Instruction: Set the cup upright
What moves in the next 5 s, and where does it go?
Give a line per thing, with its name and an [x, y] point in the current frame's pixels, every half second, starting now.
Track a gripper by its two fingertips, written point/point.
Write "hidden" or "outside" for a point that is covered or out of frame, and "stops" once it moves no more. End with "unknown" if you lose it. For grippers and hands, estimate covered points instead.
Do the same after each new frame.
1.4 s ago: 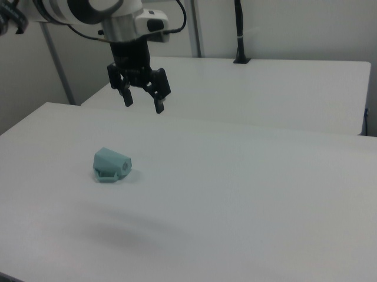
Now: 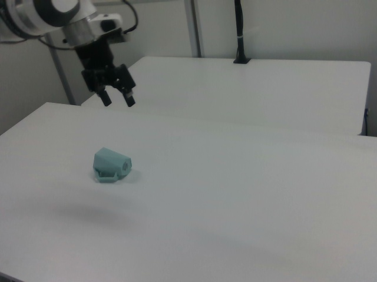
gripper: [131, 104]/[110, 104] [106, 111]/[92, 117] [94, 117]/[84, 128] [93, 128]/[83, 139] [91, 136]/[80, 148] [98, 139]/[91, 152] [105, 146]/[99, 160] [109, 150]/[104, 164] [113, 154]/[110, 166] [116, 153]/[115, 157] [116, 153]/[115, 156]

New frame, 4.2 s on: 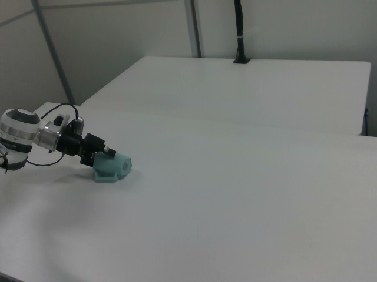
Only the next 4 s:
teal mug: [112, 164] [113, 163] [113, 161] [115, 154] [128, 163] [143, 175] [158, 186] [160, 187] [162, 189]
gripper: [114, 154]/[110, 166] [116, 153]/[115, 156] [118, 152]/[117, 154] [123, 150]/[122, 151] [127, 136]/[126, 137] [153, 152]/[152, 151] [170, 192]/[168, 191] [175, 198]/[173, 197] [176, 199]/[166, 190]

